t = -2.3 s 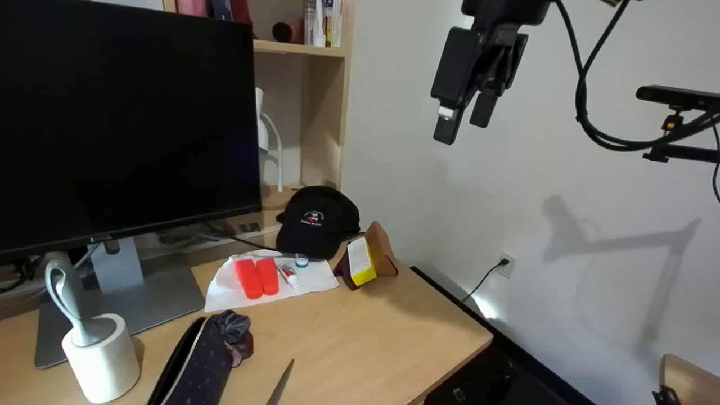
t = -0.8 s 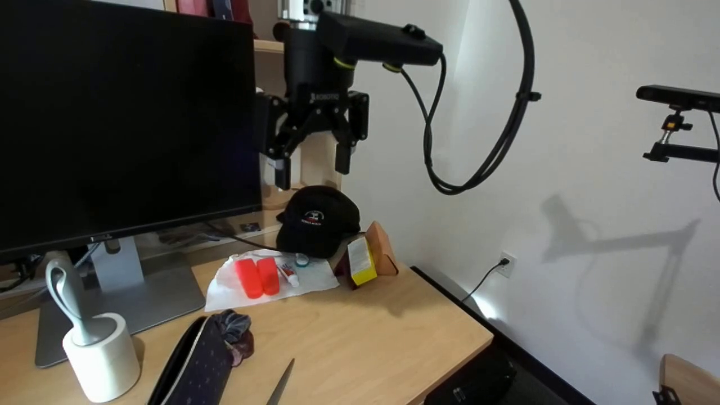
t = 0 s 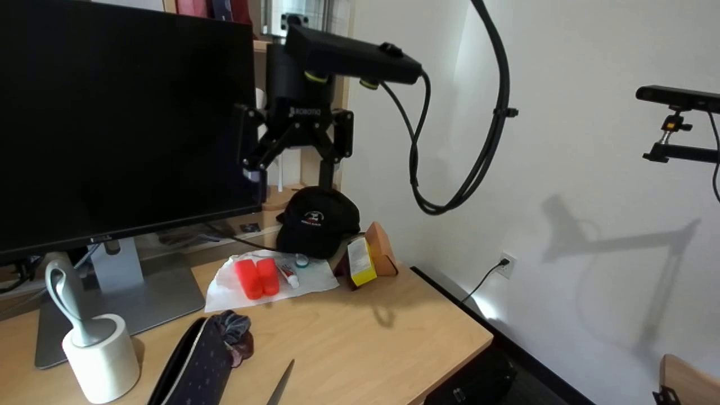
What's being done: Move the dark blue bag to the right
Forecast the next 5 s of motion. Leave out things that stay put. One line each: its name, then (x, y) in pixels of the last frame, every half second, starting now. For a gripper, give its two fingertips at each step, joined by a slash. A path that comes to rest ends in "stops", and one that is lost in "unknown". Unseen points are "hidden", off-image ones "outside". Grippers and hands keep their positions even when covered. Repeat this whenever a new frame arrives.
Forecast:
dark blue star-patterned bag: (190, 375) (190, 375) (190, 375) (190, 375) (190, 375) (190, 375) (191, 376) (192, 379) (193, 382) (197, 362) (232, 345)
gripper: (324, 188)/(264, 198) (265, 276)/(183, 284) (256, 292)/(171, 301) (246, 329)/(161, 347) (224, 353)/(142, 371) (209, 350)/(133, 354) (215, 368)/(149, 375) (200, 372)/(170, 377) (185, 378)/(176, 380) (181, 329)/(173, 331) (230, 292)/(222, 294)

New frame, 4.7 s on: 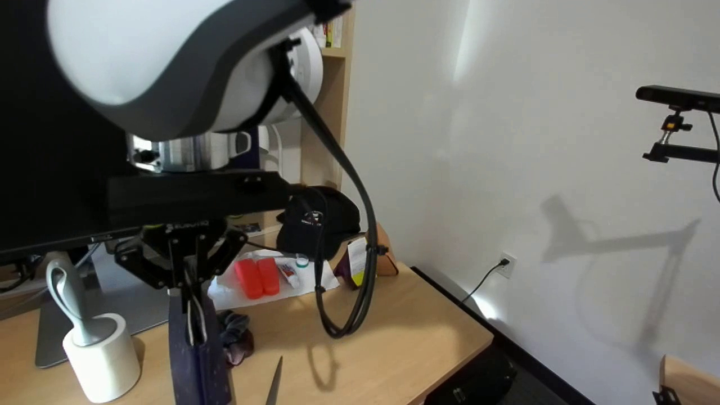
dark blue star-patterned bag: (198, 352) (264, 341) (359, 362) (367, 351) (376, 337) (400, 316) (428, 310) (436, 306) (444, 302) stops
gripper: (196, 305)/(188, 307) (265, 295)/(258, 297) (364, 332)/(358, 334) (390, 327)/(385, 329) (380, 302)/(375, 304) (405, 283)/(401, 284) (437, 283)/(433, 284) (455, 277)/(452, 278) (457, 275)/(454, 277) (455, 279)/(452, 281) (458, 276)/(441, 282)

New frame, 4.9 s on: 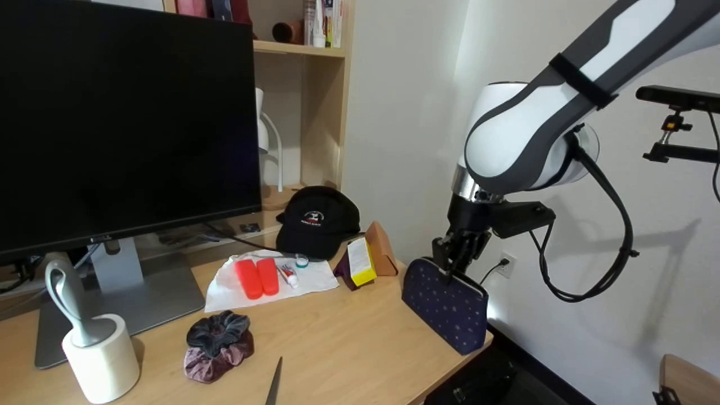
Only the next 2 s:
gripper: (457, 278)/(444, 283) (462, 268)/(432, 274) (462, 259)/(426, 262) (474, 264)/(435, 276) (497, 268)/(456, 287)

